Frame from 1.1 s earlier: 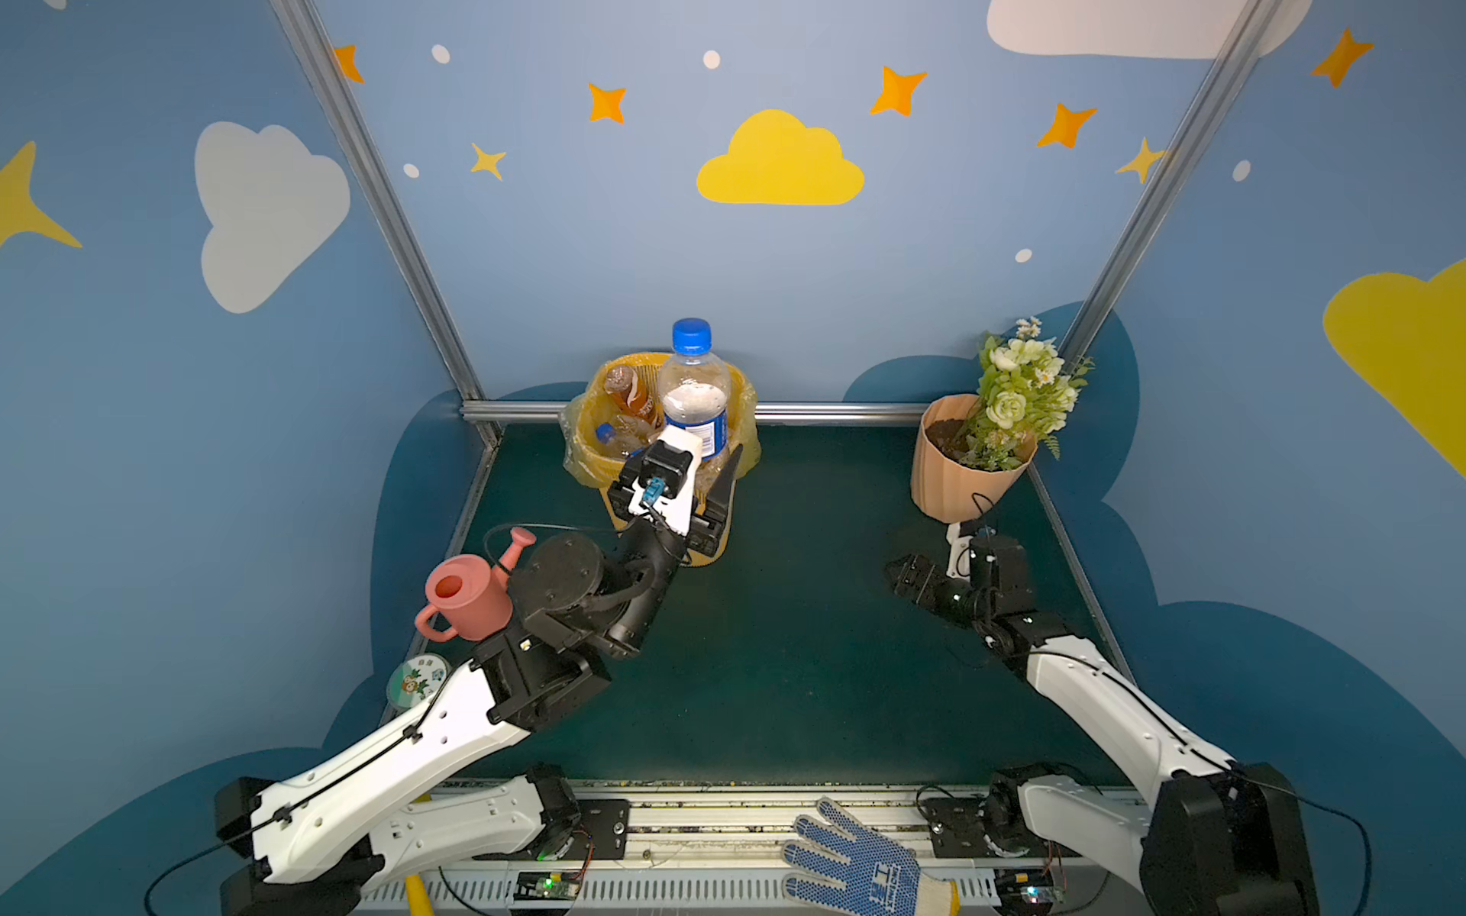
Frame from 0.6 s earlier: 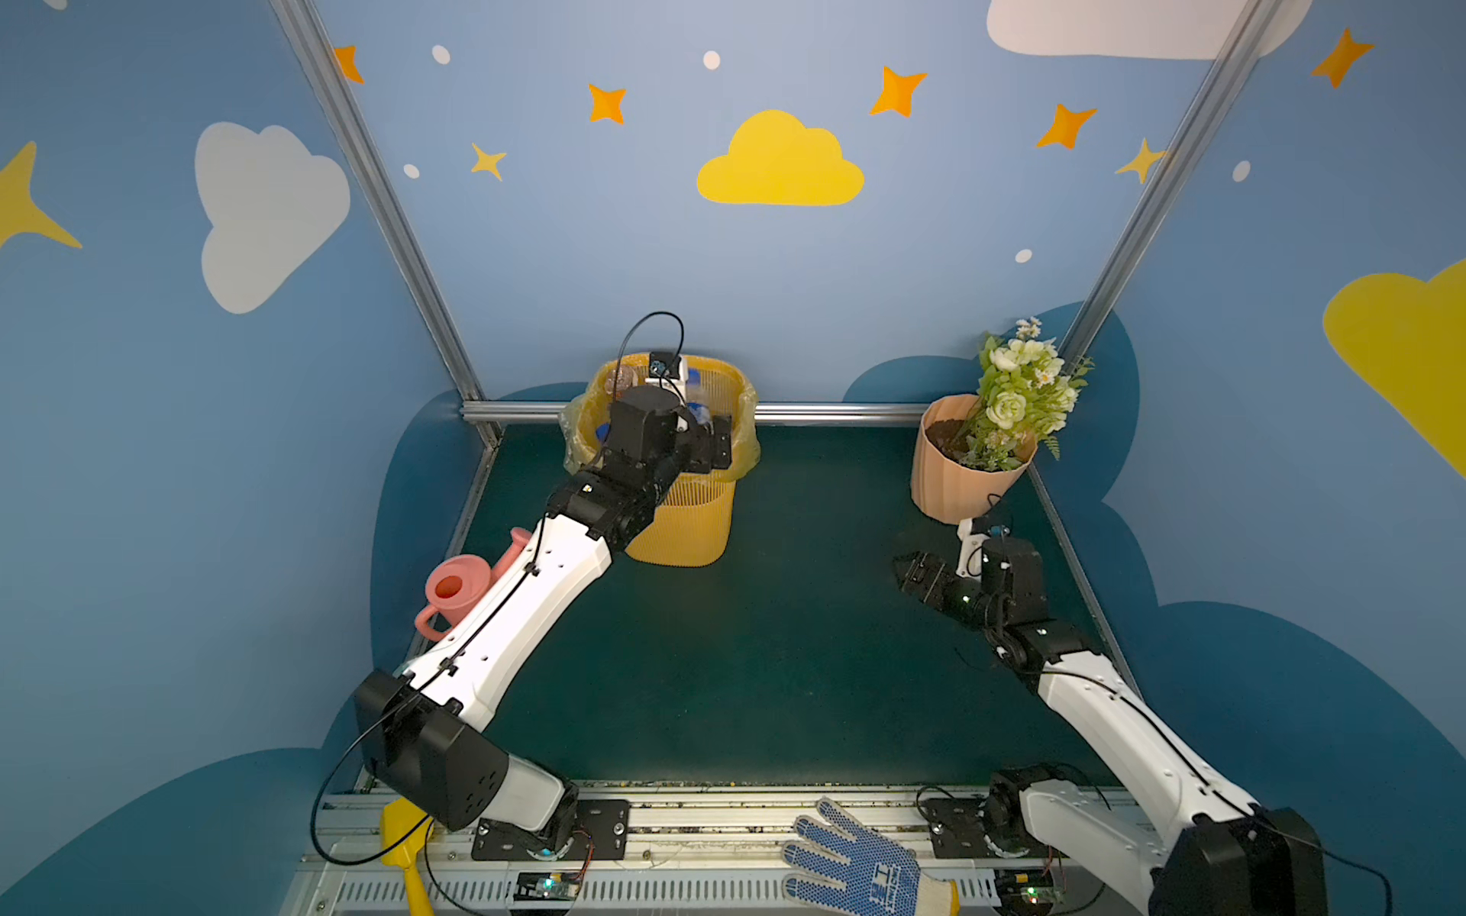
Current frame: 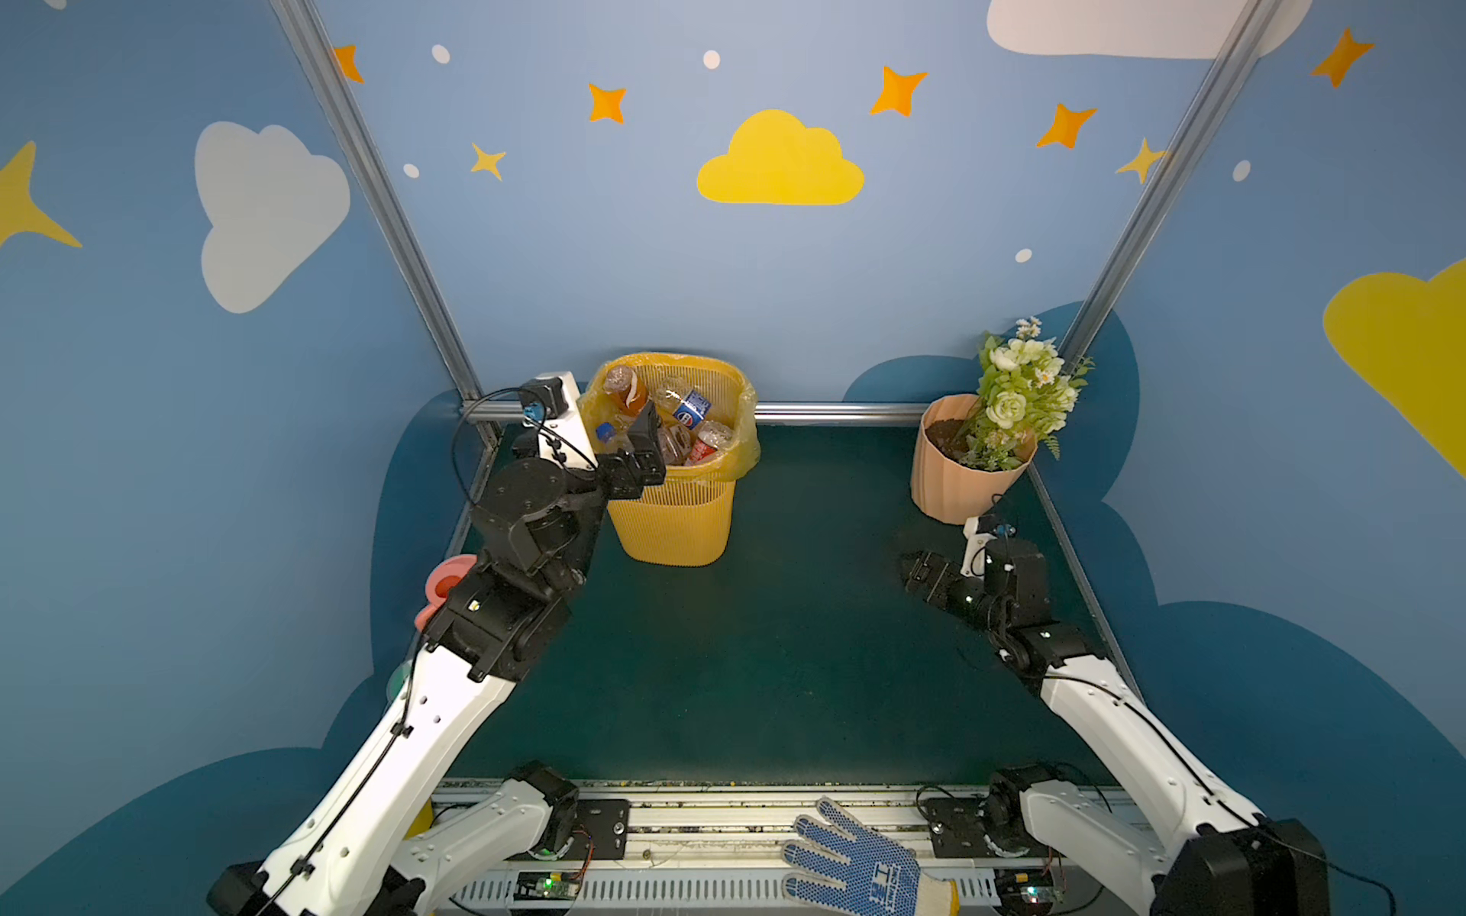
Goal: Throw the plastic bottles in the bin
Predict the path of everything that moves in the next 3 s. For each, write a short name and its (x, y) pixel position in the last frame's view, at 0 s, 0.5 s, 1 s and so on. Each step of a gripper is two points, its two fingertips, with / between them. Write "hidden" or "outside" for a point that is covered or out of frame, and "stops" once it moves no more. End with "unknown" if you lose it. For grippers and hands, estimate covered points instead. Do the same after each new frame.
robot's left gripper: (570, 405)/(649, 405) (535, 538)/(600, 524) (521, 591)/(581, 570) (508, 585)/(565, 561) (528, 572)/(583, 558) (535, 562)/(590, 549) (536, 562)/(590, 549)
robot's right gripper: (902, 558)/(943, 578) (936, 568)/(991, 581) (948, 558)/(1002, 567) (926, 554)/(976, 555) stops

